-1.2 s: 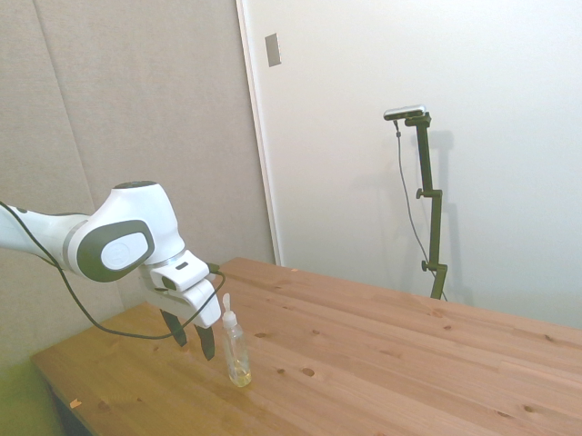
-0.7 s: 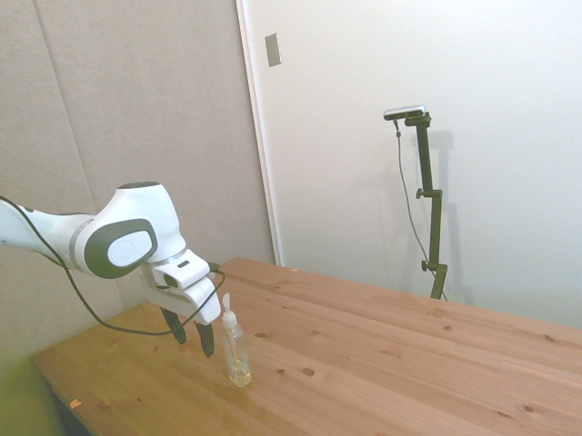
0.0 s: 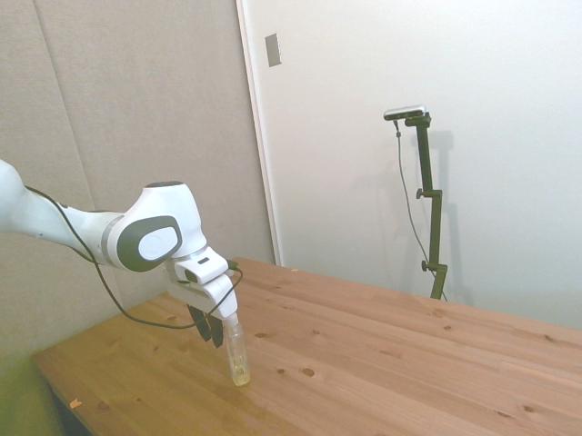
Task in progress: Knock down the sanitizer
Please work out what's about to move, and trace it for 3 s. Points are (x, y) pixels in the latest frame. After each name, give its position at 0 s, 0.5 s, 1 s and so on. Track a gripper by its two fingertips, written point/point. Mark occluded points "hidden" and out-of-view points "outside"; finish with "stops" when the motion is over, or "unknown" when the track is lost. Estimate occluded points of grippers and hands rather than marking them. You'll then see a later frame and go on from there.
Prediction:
clear sanitizer pump bottle: (236, 350) (236, 349) (244, 346) (282, 354) (292, 356) stops
gripper: (219, 341)/(208, 334) (217, 341)/(213, 339) (228, 336)/(228, 336) (264, 333)/(264, 333) (292, 321)/(292, 321) stops

